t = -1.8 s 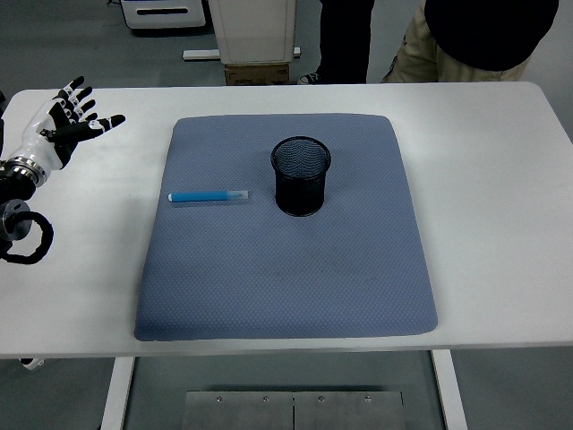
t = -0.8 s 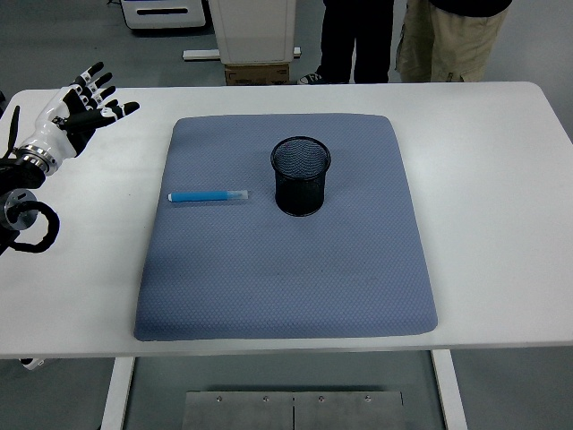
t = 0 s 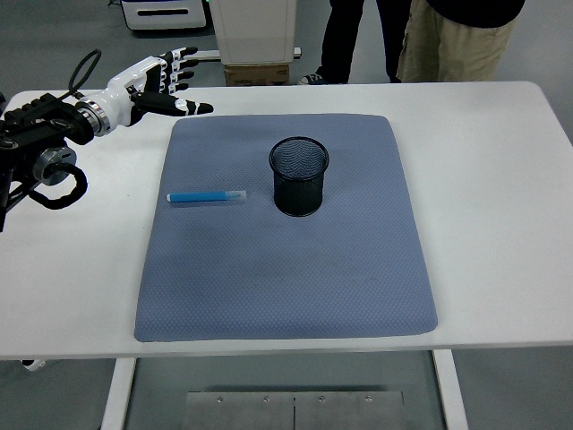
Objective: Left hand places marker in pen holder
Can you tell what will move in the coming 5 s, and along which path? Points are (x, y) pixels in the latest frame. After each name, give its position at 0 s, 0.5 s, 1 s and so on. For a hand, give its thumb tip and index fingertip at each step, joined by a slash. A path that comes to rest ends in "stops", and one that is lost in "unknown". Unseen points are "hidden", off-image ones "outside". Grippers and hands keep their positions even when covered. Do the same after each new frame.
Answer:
white and black robot hand: (212, 109)/(197, 49) (232, 164)/(240, 101) (221, 192)/(245, 130) (212, 210)/(248, 155) (201, 218)/(245, 166) (191, 217)/(238, 168) (192, 222)/(241, 174) (194, 225)/(244, 180) (199, 225)/(244, 187) (209, 222)/(244, 197) (213, 217)/(240, 203)

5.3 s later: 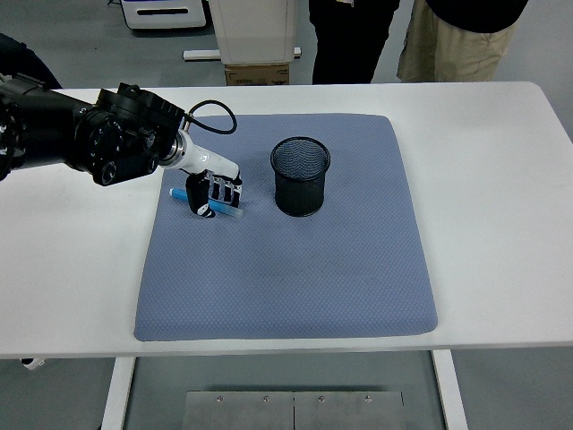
blue marker: (207, 202) (205, 205) (204, 206) (206, 204) (206, 204) (206, 205) (203, 205) (204, 198) (214, 173) (242, 139) (290, 127)
white and black robot hand: (212, 216)/(235, 206) (210, 213)/(228, 208) (210, 211)/(226, 209) (207, 211)/(227, 206) (209, 214)/(229, 210) (209, 215)/(228, 210) (207, 213)/(225, 210) (207, 206)/(226, 203) (218, 181)/(237, 177) (246, 149)/(266, 142) (294, 136)/(315, 127)
human hand with wristwatch: outside outside outside outside outside outside outside outside outside (527, 43)/(531, 53) (492, 23)/(496, 30)

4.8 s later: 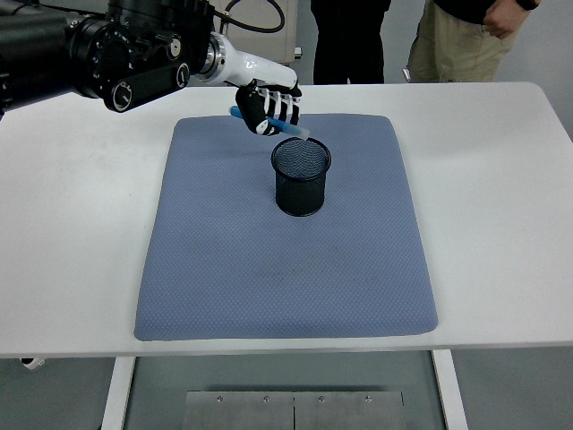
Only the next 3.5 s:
blue marker: (269, 123) (324, 134) (343, 141) (331, 154) (296, 169) (299, 171) stops
white and black robot hand: (273, 133)/(294, 125) (328, 142)/(349, 131) (349, 146)/(367, 132) (356, 151)/(379, 129) (350, 157)/(381, 104) (311, 128)/(333, 57) (250, 99)/(239, 39) (212, 82)/(181, 33)
human hand with wristwatch: (484, 22)/(488, 31) (505, 24)/(508, 29) (510, 22)/(516, 26) (530, 19)/(532, 27) (501, 27)/(505, 35) (488, 33)/(491, 41) (469, 39)/(473, 48) (457, 43)/(462, 52)

